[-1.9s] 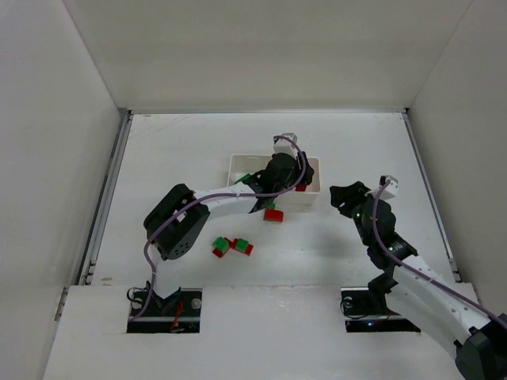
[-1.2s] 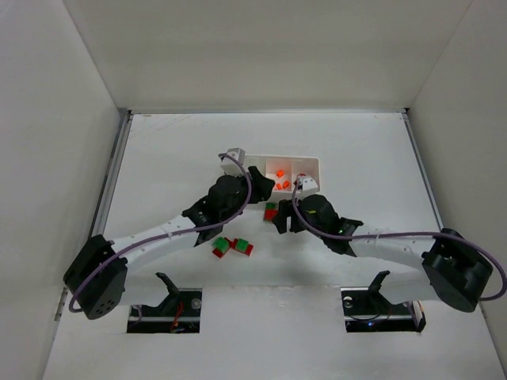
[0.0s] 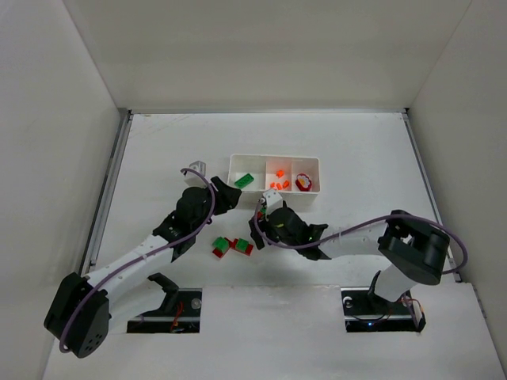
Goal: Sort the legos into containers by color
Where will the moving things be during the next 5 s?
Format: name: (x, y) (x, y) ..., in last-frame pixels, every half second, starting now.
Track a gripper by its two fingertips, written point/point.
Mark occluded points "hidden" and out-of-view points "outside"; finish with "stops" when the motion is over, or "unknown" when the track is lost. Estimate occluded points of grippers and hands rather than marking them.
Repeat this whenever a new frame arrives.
red rounded lego brick: (266, 215) hidden hidden hidden (270, 193) (269, 185) (264, 183) (260, 184) (260, 185) (266, 188) (289, 182)
small green lego brick: (264, 210) hidden hidden hidden (263, 193) (262, 182) (257, 181) stops
robot's left gripper: (229, 193)/(239, 190) (229, 193)/(239, 190) (229, 193)/(239, 190) (229, 194)/(239, 191) (242, 195)/(252, 190) (248, 193)/(254, 187) (246, 189)/(251, 183) (248, 185)/(253, 179) (250, 182)/(256, 177) (253, 185)/(259, 180) (250, 187)/(258, 182)
robot's right gripper: (252, 233)/(271, 221) (257, 223)/(270, 216) (257, 224)/(269, 217) (259, 220)/(267, 216) (268, 201)/(273, 201) (267, 186)/(266, 190) (260, 184)/(258, 189) (258, 185)/(255, 190) (258, 185)/(255, 190) (261, 188)/(259, 192) (282, 184)/(283, 188)

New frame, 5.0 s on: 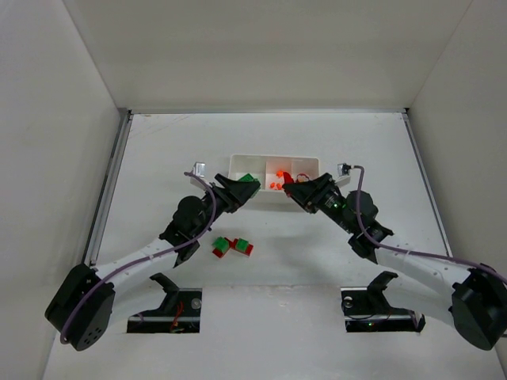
red rounded lego brick: (288, 182) (302, 177) (302, 182) (301, 188) stops
red lego brick: (242, 247) (242, 247) (242, 247) (242, 247) (242, 247) (241, 247) (239, 246) (238, 245) (238, 245) (237, 245) (249, 236)
robot's left gripper: (250, 187)/(258, 182) (243, 189)/(255, 185) (243, 181)/(257, 177) (243, 170)/(261, 167) (238, 170)/(258, 166) (236, 169)/(255, 165) (227, 175)/(245, 170) (225, 182)/(242, 176) (225, 182)/(242, 176) (225, 184)/(242, 178) (229, 185)/(246, 180)
robot's right gripper: (284, 184)/(286, 188) (299, 178)/(307, 181) (301, 172)/(315, 176) (296, 178)/(304, 179) (252, 230)/(268, 220) (238, 244)/(252, 229) (235, 251)/(245, 238) (238, 251)/(246, 242) (238, 248)/(247, 238) (238, 247)/(245, 239) (246, 240)/(253, 234)

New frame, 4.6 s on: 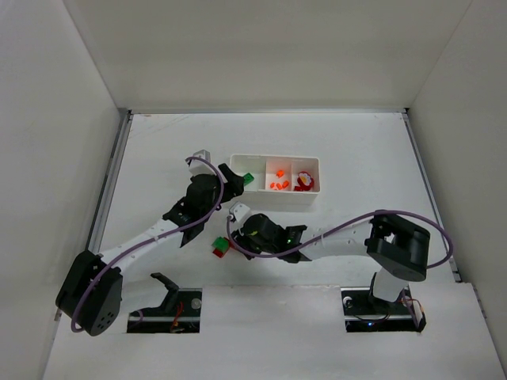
red lego brick: (237, 245) (252, 234) (266, 223) (278, 213) (278, 212) (271, 209) (248, 202) (243, 197) (277, 192) hidden hidden
green square lego brick: hidden hidden hidden (283, 208) (283, 206) (283, 198) (274, 180) (251, 173) hidden hidden hidden
robot's left gripper: (225, 184)/(242, 178) (232, 186)/(249, 181) (259, 195)/(275, 194) (265, 201)/(279, 199) (273, 198)/(278, 196) (267, 198)/(272, 197) (235, 183)/(240, 180) (225, 186)/(231, 184) (272, 179)/(278, 178) (299, 160)/(306, 161) (286, 163)/(304, 164)
robot's right gripper: (238, 247)/(244, 240) (252, 233)/(259, 227) (278, 216)/(285, 213) (279, 209)/(286, 207) (277, 207)/(284, 205) (289, 194)/(295, 194) (267, 176)/(273, 177) (252, 167)/(264, 168) (317, 176)/(320, 177) (325, 181)/(333, 183) (324, 183)/(329, 184)

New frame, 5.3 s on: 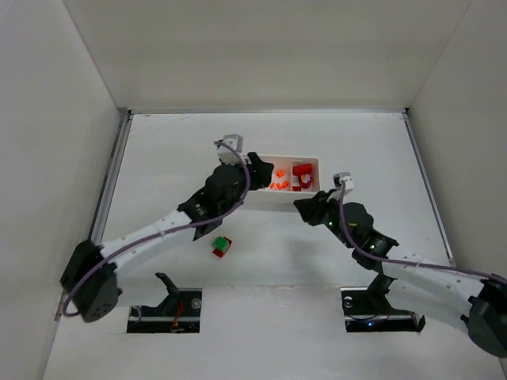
red lego brick: (223, 248) (223, 248) hidden (223, 248) hidden hidden hidden (269, 201) (269, 201) (271, 201) (278, 192)
green sloped lego brick: (221, 244) (221, 244) hidden hidden hidden hidden hidden (276, 194) (276, 193) (279, 192) (306, 179)
small green lego brick: (223, 246) (223, 246) hidden hidden hidden hidden hidden (276, 197) (276, 196) (277, 196) (303, 183)
robot's left gripper: (256, 165)/(271, 165) (202, 204)/(214, 200) (197, 218)/(205, 215) (195, 220)/(203, 216) (195, 222)/(203, 218) (217, 219)/(224, 216) (249, 210)/(260, 209) (258, 204)/(269, 202) (262, 199)/(270, 197) (265, 196)/(269, 195) (266, 192)/(270, 191)
robot's right gripper: (293, 201)/(298, 200) (226, 248)/(242, 232) (217, 251)/(233, 236) (220, 247)/(231, 236) (218, 244)/(225, 237) (248, 209)/(256, 205) (271, 199)/(279, 197) (271, 199)/(278, 198) (272, 199)/(278, 198) (274, 197)/(279, 197) (296, 185)/(299, 186)

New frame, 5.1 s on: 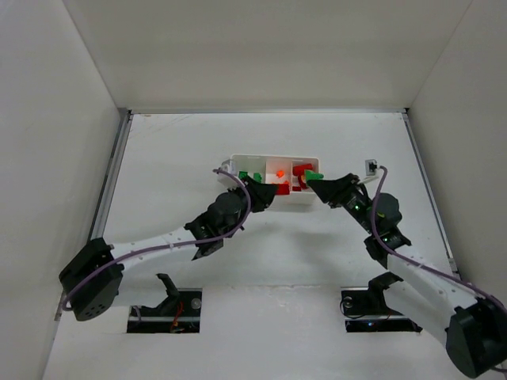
red lego brick: (280, 189) (300, 175) (303, 183) (304, 184) (304, 184) (304, 184) (304, 184) (304, 184) (304, 184) (304, 184) hidden
green sloped lego brick: (314, 175) (326, 176) (313, 185) (298, 193) (296, 196) (291, 197) (289, 200) (286, 202) (283, 203) (273, 203) (250, 189)
small green lego brick: (311, 180) (322, 180) (311, 189) (296, 197) (294, 199) (290, 201) (288, 203) (287, 203) (286, 203) (294, 196) (271, 179)
robot's left gripper: (272, 186)/(276, 185) (294, 171)/(301, 170) (285, 173)/(297, 170) (281, 183)/(293, 179) (286, 191)/(295, 188) (287, 191)/(290, 189) (285, 194)/(288, 192) (282, 194)/(286, 192) (280, 193)/(284, 192) (271, 193)/(274, 191) (242, 177)/(245, 175)
robot's right gripper: (309, 181)/(312, 181) (321, 180)/(326, 181) (307, 190)/(313, 191) (293, 198)/(299, 198) (290, 200)/(296, 199) (284, 202)/(292, 201) (282, 202)/(294, 200) (283, 202)/(291, 200) (283, 201)/(290, 199) (295, 191)/(300, 191) (270, 180)/(275, 180)

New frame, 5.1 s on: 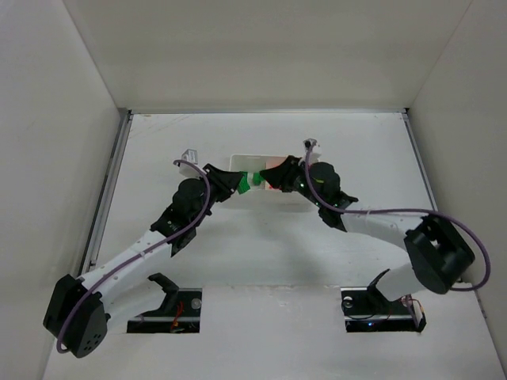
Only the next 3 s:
robot's left gripper: (237, 175)/(241, 173) (230, 175)/(234, 173) (237, 166)/(247, 161) (214, 167)/(237, 156) (182, 206)/(203, 190) (179, 216)/(201, 201) (179, 217)/(202, 201)
robot's right gripper: (262, 172)/(268, 172) (248, 162)/(261, 165) (279, 172)/(292, 173) (305, 171)/(309, 171) (354, 166)/(362, 174) (357, 168)/(369, 180) (353, 171)/(365, 183)

